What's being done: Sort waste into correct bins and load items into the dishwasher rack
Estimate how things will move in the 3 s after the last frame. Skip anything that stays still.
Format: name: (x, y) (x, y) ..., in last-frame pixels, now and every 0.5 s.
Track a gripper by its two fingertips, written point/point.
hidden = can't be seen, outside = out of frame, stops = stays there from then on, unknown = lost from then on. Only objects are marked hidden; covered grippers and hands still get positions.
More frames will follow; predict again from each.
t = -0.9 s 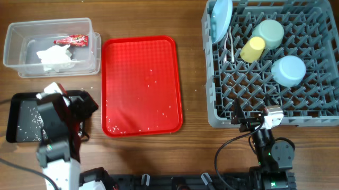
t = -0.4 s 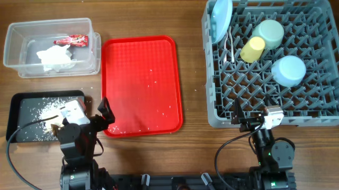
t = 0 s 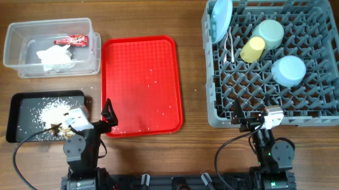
robot's left gripper: (83, 105)/(108, 100) (86, 102)/(112, 99) (89, 101)/(116, 100) stops

